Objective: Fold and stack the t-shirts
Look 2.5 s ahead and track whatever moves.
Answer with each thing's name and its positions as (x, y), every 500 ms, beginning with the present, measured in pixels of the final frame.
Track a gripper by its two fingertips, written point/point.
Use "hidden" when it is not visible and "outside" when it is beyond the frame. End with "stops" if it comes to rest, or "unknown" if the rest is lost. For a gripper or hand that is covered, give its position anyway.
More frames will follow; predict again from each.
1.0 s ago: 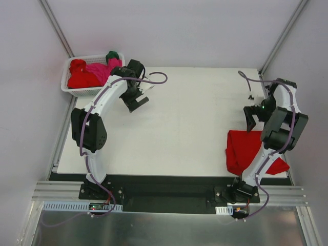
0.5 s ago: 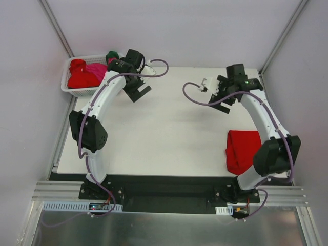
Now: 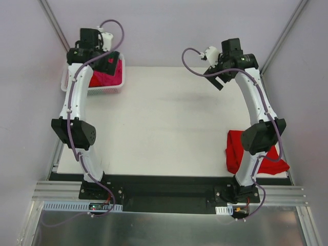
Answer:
robot's left gripper: (95, 66)/(114, 72) (100, 72)/(118, 75) (99, 78)/(117, 80) (98, 79)/(117, 82) (101, 67)/(120, 72) (112, 72)/(130, 79)
robot's right gripper: (218, 86)/(230, 71) (215, 95)/(231, 85) (211, 98)/(228, 88) (204, 103)/(219, 91) (205, 102)/(220, 89) (211, 101)/(225, 88)

